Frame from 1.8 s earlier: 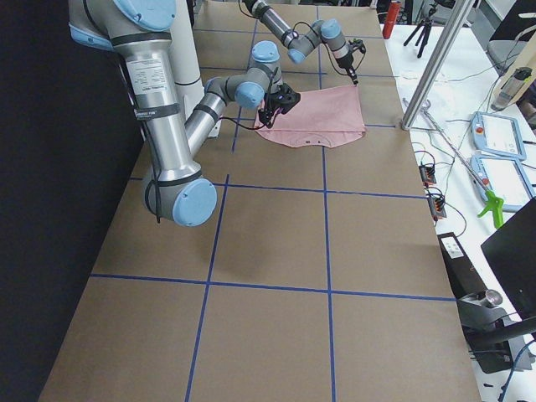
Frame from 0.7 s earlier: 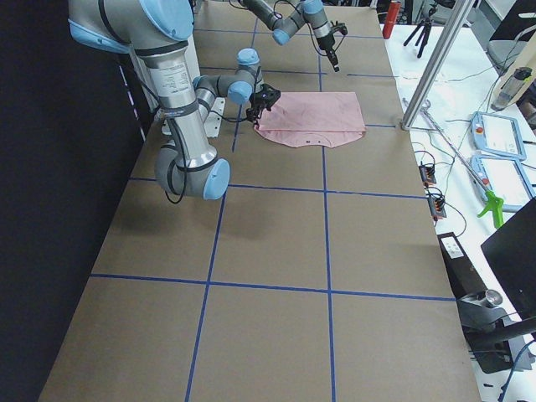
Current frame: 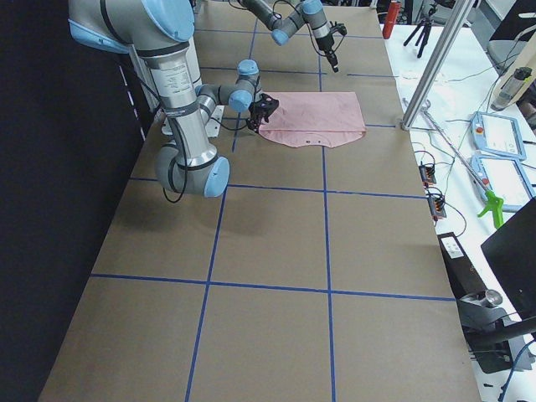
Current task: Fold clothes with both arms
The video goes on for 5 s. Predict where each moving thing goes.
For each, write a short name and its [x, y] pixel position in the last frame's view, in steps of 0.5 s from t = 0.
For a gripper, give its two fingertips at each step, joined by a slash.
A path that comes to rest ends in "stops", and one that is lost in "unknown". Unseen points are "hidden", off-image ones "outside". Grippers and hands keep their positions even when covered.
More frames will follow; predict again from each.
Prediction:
robot's left gripper: [335, 72]/[336, 73] [335, 72]/[336, 73] [335, 71]/[336, 73] [334, 70]/[336, 72] [334, 70]/[336, 72] [334, 70]/[335, 72] [334, 70]/[335, 72] [331, 71]/[333, 72] [298, 81]/[300, 82] [272, 89]/[273, 90] [262, 92]/[265, 94]
robot's right gripper: [267, 123]/[257, 133] [264, 126]/[256, 134] [262, 129]/[259, 133] [263, 129]/[258, 134] [265, 127]/[257, 135] [264, 129]/[258, 136] [261, 131]/[261, 131] [261, 129]/[261, 129] [257, 125]/[257, 125] stops

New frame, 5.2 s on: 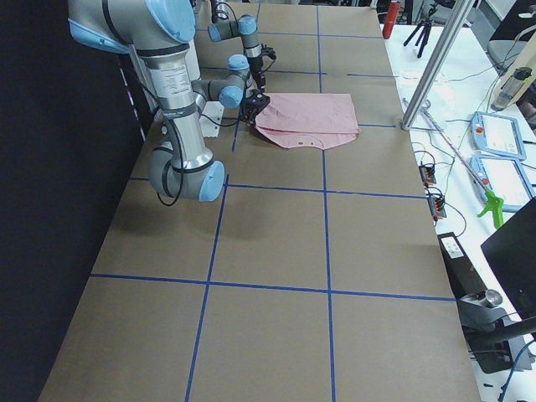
robot's left gripper: [260, 91]/[263, 94] [253, 94]/[255, 97] [251, 95]/[253, 97] [252, 96]/[252, 96] [247, 85]/[247, 85] [267, 72]/[267, 72] [299, 75]/[299, 75] [313, 82]/[313, 82] [320, 85]/[320, 85] [339, 88]/[341, 90] [343, 80]/[345, 84]
robot's right gripper: [254, 125]/[254, 126] [254, 125]/[254, 126] [254, 125]/[254, 125] [254, 125]/[254, 125] [246, 117]/[246, 118] [259, 107]/[259, 107] [300, 110]/[300, 111] [317, 117]/[316, 117] [322, 121]/[322, 121] [342, 138]/[338, 141] [358, 133]/[349, 148]

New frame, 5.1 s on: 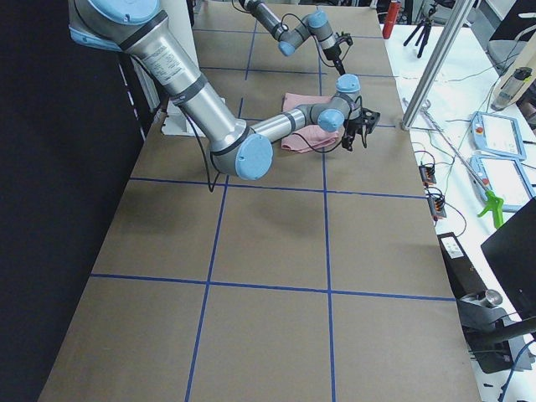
robot's left gripper: [343, 77]/[345, 81] [341, 37]/[340, 41] outside outside outside outside stops
robot's right gripper: [359, 135]/[350, 150] [373, 169]/[368, 189] [371, 219]/[371, 246] [338, 231]/[340, 260] [324, 224]/[325, 252] [315, 210]/[317, 238] [315, 212]/[317, 240] [315, 213]/[317, 241] [315, 213]/[317, 241] [313, 216]/[314, 244] [311, 217]/[313, 244]

